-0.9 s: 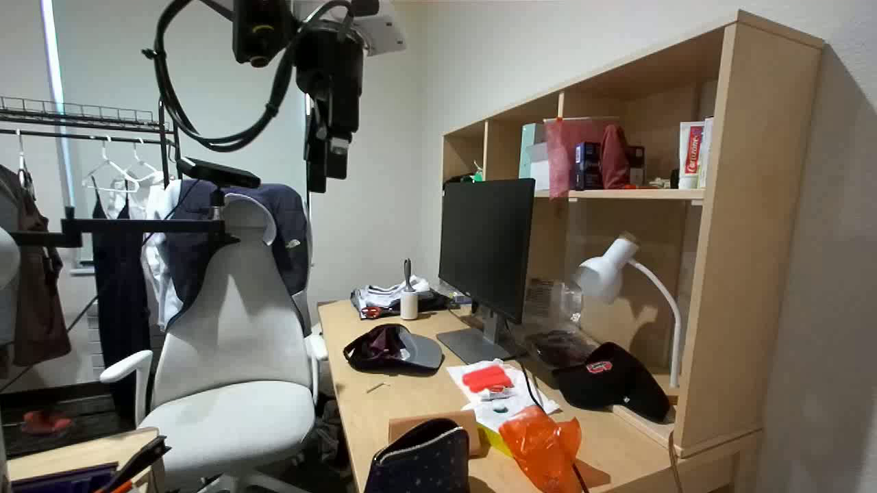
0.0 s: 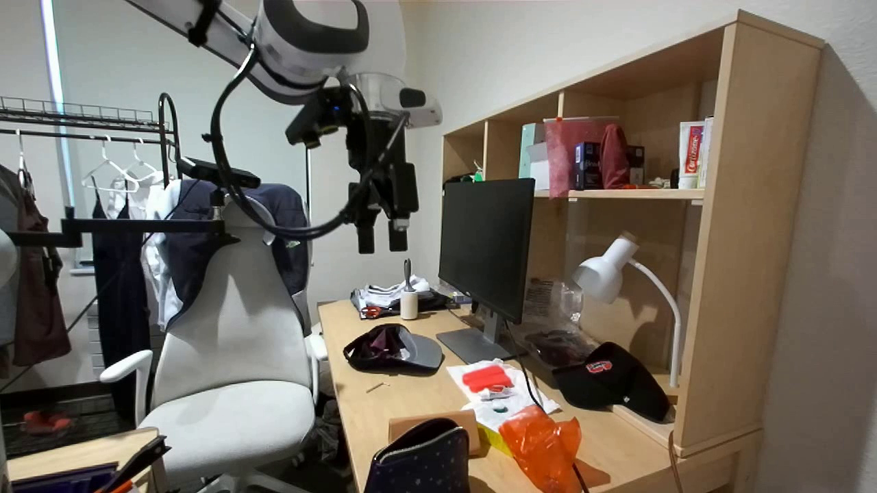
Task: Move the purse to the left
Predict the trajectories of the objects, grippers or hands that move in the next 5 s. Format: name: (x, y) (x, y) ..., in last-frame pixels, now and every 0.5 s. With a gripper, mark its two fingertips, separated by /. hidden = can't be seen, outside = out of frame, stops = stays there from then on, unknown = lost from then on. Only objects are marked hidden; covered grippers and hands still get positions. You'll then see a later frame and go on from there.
navy dotted purse: (419, 468) (419, 468) (419, 468) (419, 468) (419, 468) (419, 468) (425, 465) (435, 460) (442, 438) (437, 379) (412, 339)
gripper: (398, 252)/(370, 255) (412, 261)/(380, 263) (416, 316)/(383, 306) (414, 397)/(382, 370) (412, 437)/(377, 405) (422, 447)/(392, 421) (421, 443)/(408, 432) (425, 444)/(422, 441) (449, 418)/(444, 416) (431, 331)/(426, 331) (401, 303)/(397, 303)

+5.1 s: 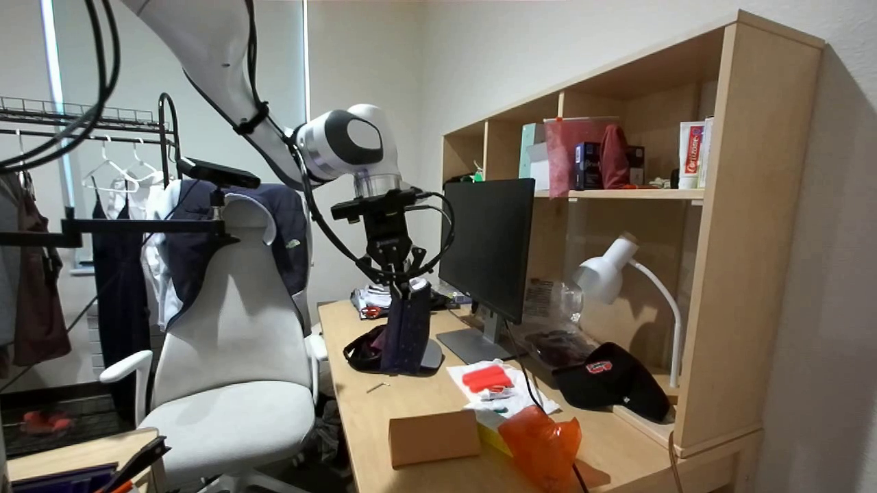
navy dotted purse: (406, 329) (411, 327) (436, 316) (437, 334) (438, 352) (438, 363) (436, 369) (437, 375) stops
gripper: (403, 304)/(398, 305) (406, 302)/(402, 303) (426, 299)/(422, 300) (433, 321)/(430, 322) (433, 337)/(429, 338) (431, 347)/(427, 348) (428, 350)/(425, 351) (431, 358)/(428, 359) (430, 362)/(427, 363) (438, 355)/(418, 360) (447, 317)/(412, 326)

